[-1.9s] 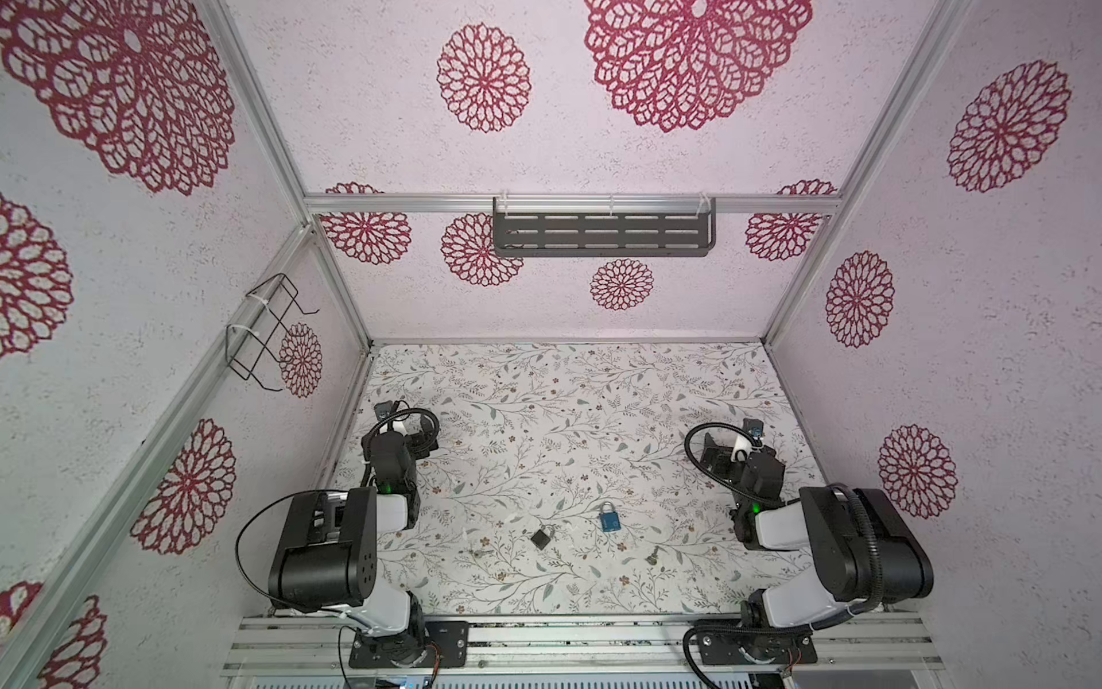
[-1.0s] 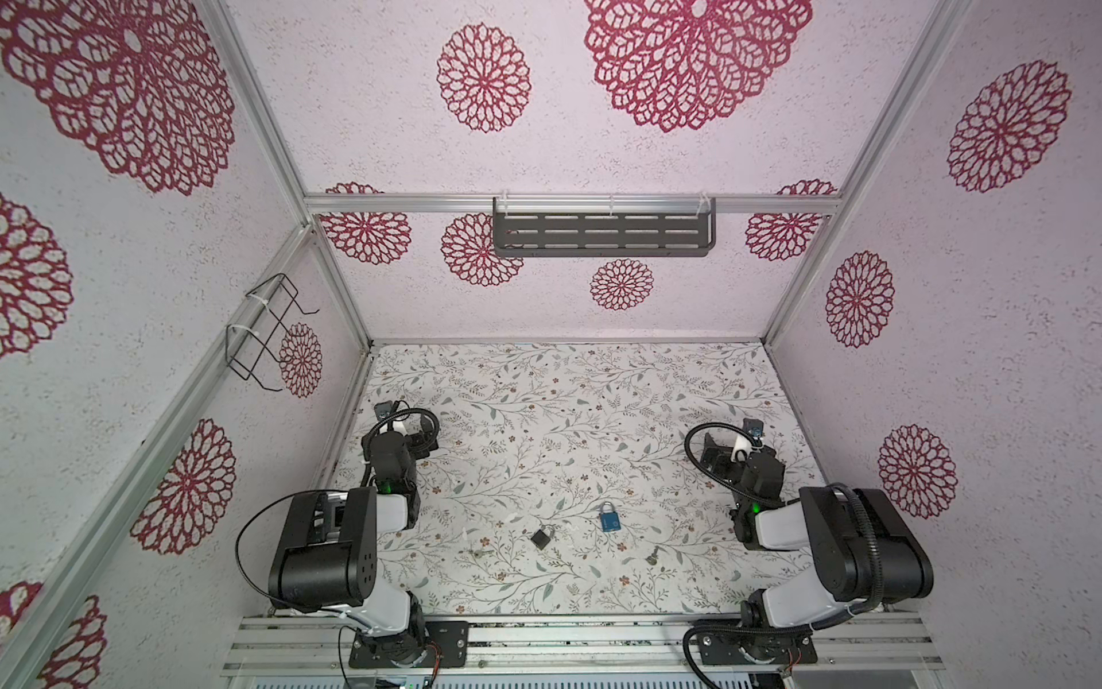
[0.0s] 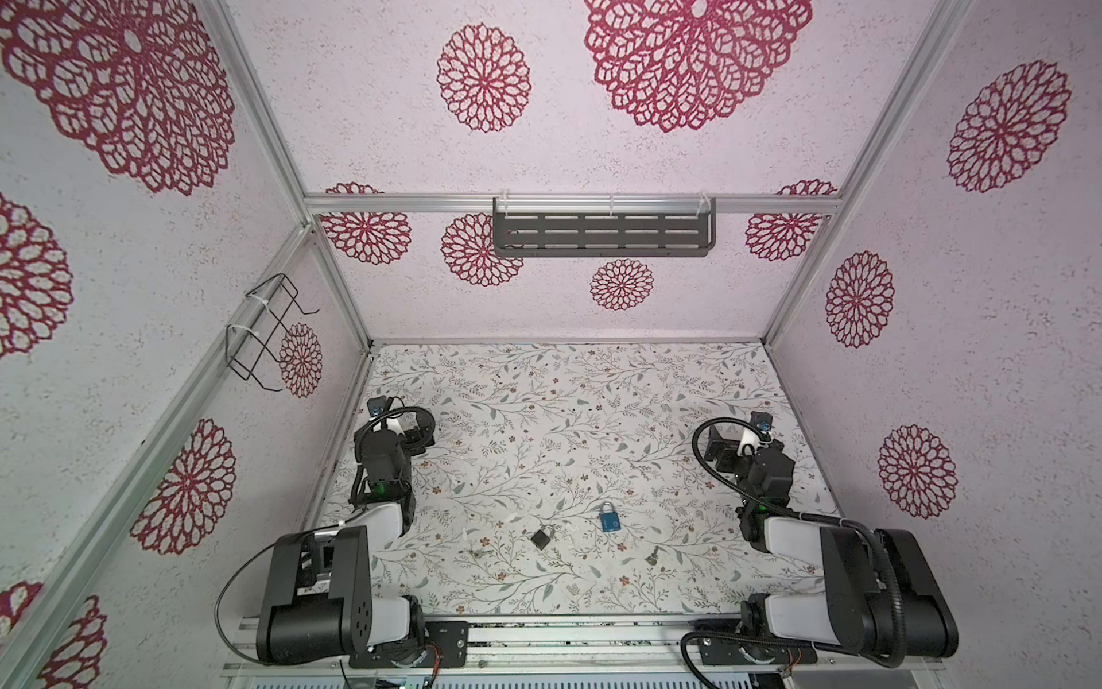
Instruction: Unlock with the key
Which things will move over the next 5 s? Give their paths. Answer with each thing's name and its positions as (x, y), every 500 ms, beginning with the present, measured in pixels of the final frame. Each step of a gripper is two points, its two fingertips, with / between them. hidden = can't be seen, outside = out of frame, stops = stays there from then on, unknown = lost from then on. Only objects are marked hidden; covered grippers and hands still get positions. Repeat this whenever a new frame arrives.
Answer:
robot's left gripper: (373, 421)/(418, 410) (361, 423)/(401, 399) (365, 448)/(392, 414) (428, 449)/(457, 422) (489, 468)/(521, 448) (523, 488)/(558, 470) (540, 494)/(577, 480) stops
robot's right gripper: (711, 427)/(756, 432) (710, 417)/(753, 426) (704, 431)/(740, 448) (666, 443)/(705, 454) (642, 492)/(681, 495) (637, 530)/(672, 528) (640, 556)/(665, 552) (639, 562)/(657, 558) (643, 562)/(655, 559) (646, 561)/(651, 559) (642, 553)/(643, 552)

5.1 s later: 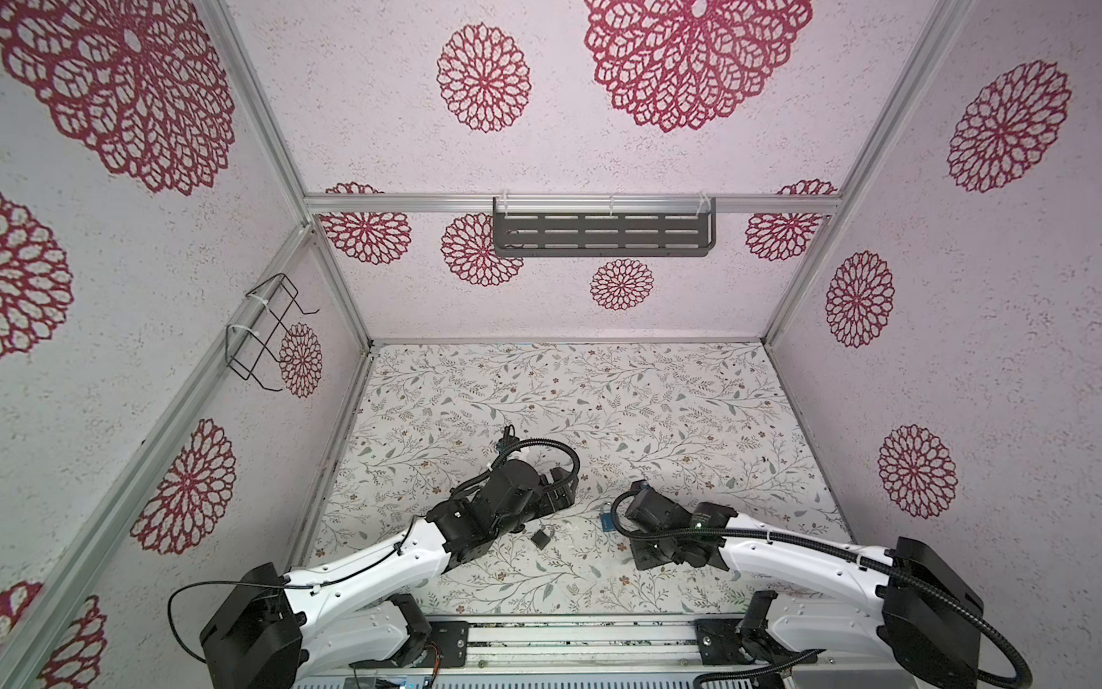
small key: hidden hidden (613, 462) (592, 446) (580, 432) (577, 431) (573, 431) (573, 430) (576, 429) (577, 431) (568, 427)
robot's left gripper: (540, 493)/(577, 479) (537, 472)/(576, 465) (532, 449)/(574, 458) (546, 444)/(578, 461) (563, 445)/(589, 463) (582, 444)/(602, 460) (582, 435)/(595, 444) (581, 432)/(586, 436) (584, 436)/(588, 439) (584, 438)/(586, 440) (570, 435)/(571, 436)
robot's right gripper: (640, 549)/(642, 549) (628, 507)/(629, 507) (616, 465)/(618, 465) (597, 449)/(598, 449) (587, 434)/(588, 434) (582, 432)/(583, 432) (577, 433)/(579, 433) (579, 432)/(580, 432) (583, 428)/(584, 428) (582, 426)/(589, 426) (590, 410)/(606, 410)

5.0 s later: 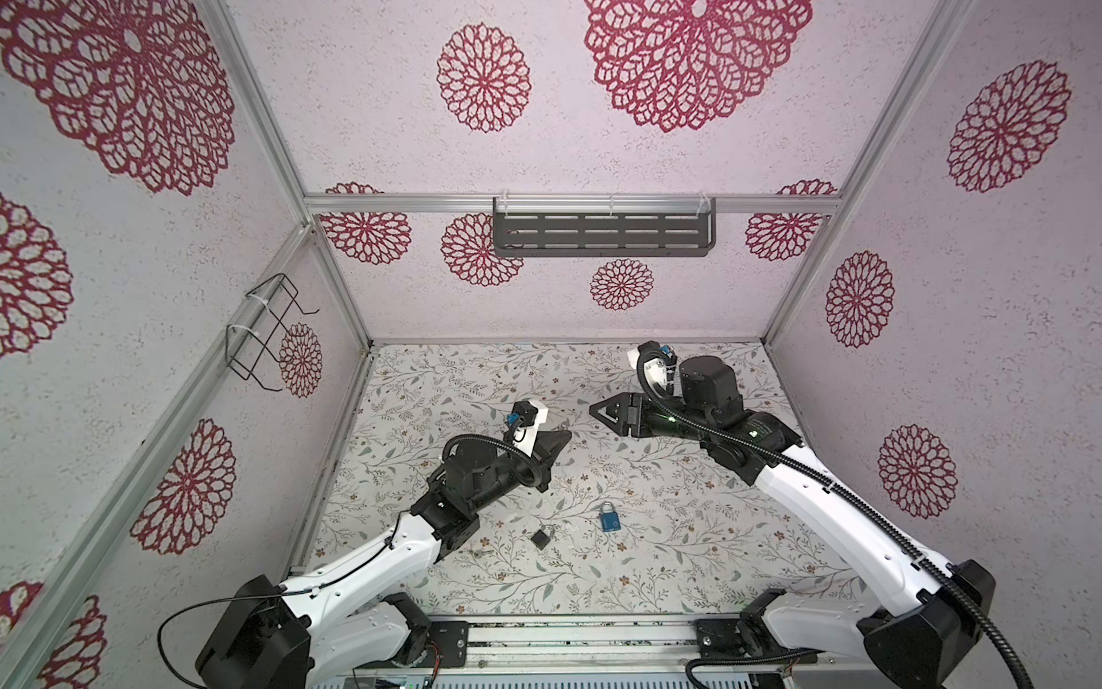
small key: (568, 427) (568, 432) (578, 431) (583, 432) (580, 430) (578, 429) (573, 415) (577, 396) (576, 397) (572, 392) (567, 391)
robot's left gripper: (569, 434)/(570, 436) (568, 440)/(570, 442) (578, 438)/(579, 440) (585, 436)/(586, 438) (587, 438)/(588, 440) (587, 439)/(588, 441) (569, 426)/(586, 448) (516, 415)/(546, 424) (507, 413)/(524, 405) (527, 409)/(539, 399) (551, 392)/(557, 383)
robot's right gripper: (591, 410)/(607, 410) (587, 420)/(599, 413) (585, 423)/(590, 411) (578, 430)/(581, 419) (576, 431)/(577, 425) (576, 429)/(577, 427) (576, 413)/(577, 412) (582, 389)/(582, 389) (582, 390)/(582, 391) (576, 387)/(577, 388) (571, 387)/(572, 388)

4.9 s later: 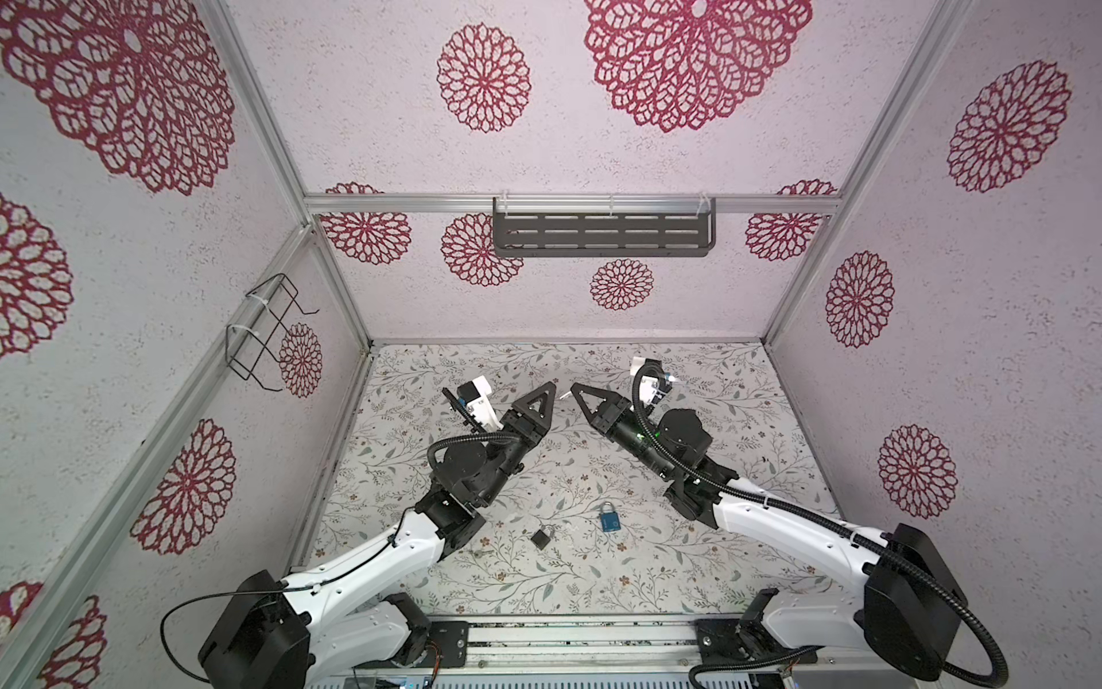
small key: (568, 391) (563, 389) (564, 389) (573, 388) (575, 399) (577, 411) (579, 422) (579, 425) (577, 422) (577, 422) (594, 422)
robot's left gripper: (547, 395)/(554, 386) (560, 391)/(563, 386) (563, 388)/(563, 387) (554, 387)/(555, 386) (569, 404)/(571, 404) (575, 414)/(576, 415) (578, 411)/(579, 412) (578, 413)/(579, 414) (578, 414)/(579, 415) (577, 414)/(579, 415) (565, 405)/(586, 416)
robot's right gripper: (573, 387)/(573, 388) (568, 387)/(569, 388) (568, 387)/(568, 387) (580, 384)/(588, 390) (598, 409)/(604, 408) (589, 421)/(588, 417) (580, 429)/(579, 427) (580, 432)/(579, 431) (579, 428)/(579, 427) (580, 429)/(579, 428) (589, 422)/(589, 422)

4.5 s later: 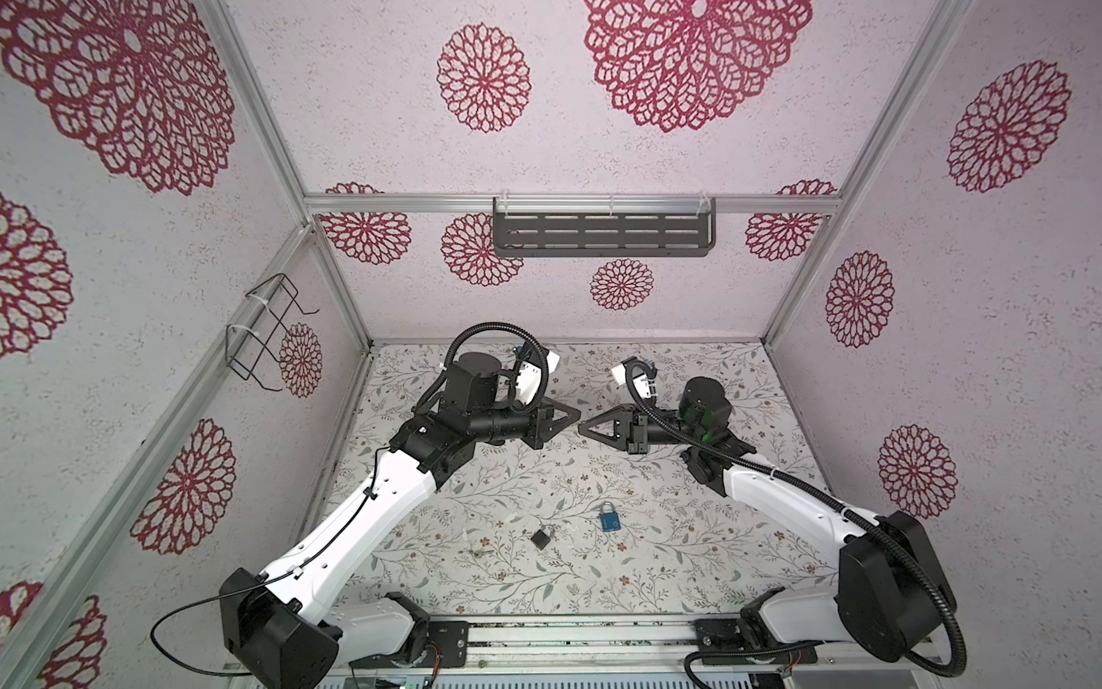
small key: (577, 422) (594, 422) (612, 422) (631, 434) (650, 460) (664, 464) hidden hidden hidden hidden hidden
robot's left gripper: (577, 414)/(579, 415) (566, 405)/(586, 416) (540, 411)/(571, 415) (551, 463)/(590, 456) (570, 499)/(608, 490) (577, 513)/(614, 506) (591, 520)/(625, 517) (595, 523)/(624, 522) (597, 524)/(621, 524) (599, 523)/(619, 523) (588, 516)/(607, 514)
robot's right gripper: (580, 429)/(579, 428) (589, 422)/(589, 422) (608, 419)/(608, 419) (634, 439)/(635, 440) (654, 463)/(655, 463) (668, 467)/(669, 468) stops

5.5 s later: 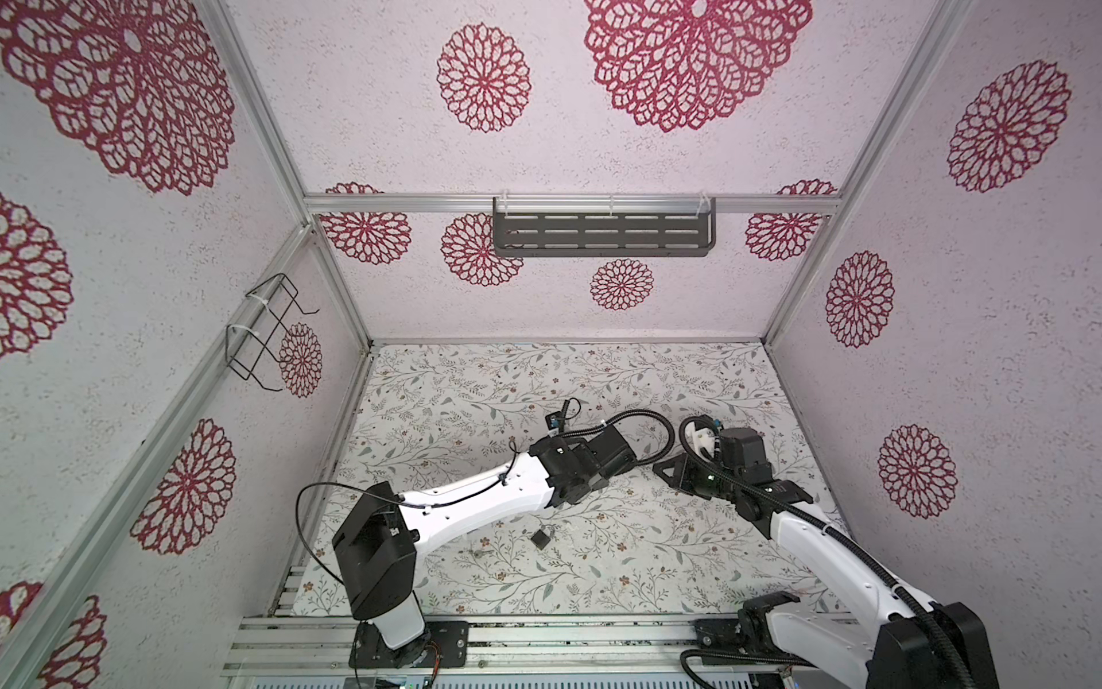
small key: (649, 462) (623, 468) (599, 471) (580, 462) (571, 462) (567, 463) (563, 463) hidden hidden hidden hidden
robot's left gripper: (567, 477)/(586, 469) (532, 464)/(548, 451) (538, 453)/(552, 439) (547, 453)/(560, 437) stops
robot's right gripper: (654, 469)/(655, 469) (629, 477)/(630, 478) (603, 480)/(604, 480) (582, 470)/(583, 470) (570, 468)/(572, 468) (567, 468)/(568, 468) (566, 468)/(567, 467) (566, 465)/(567, 465) stops

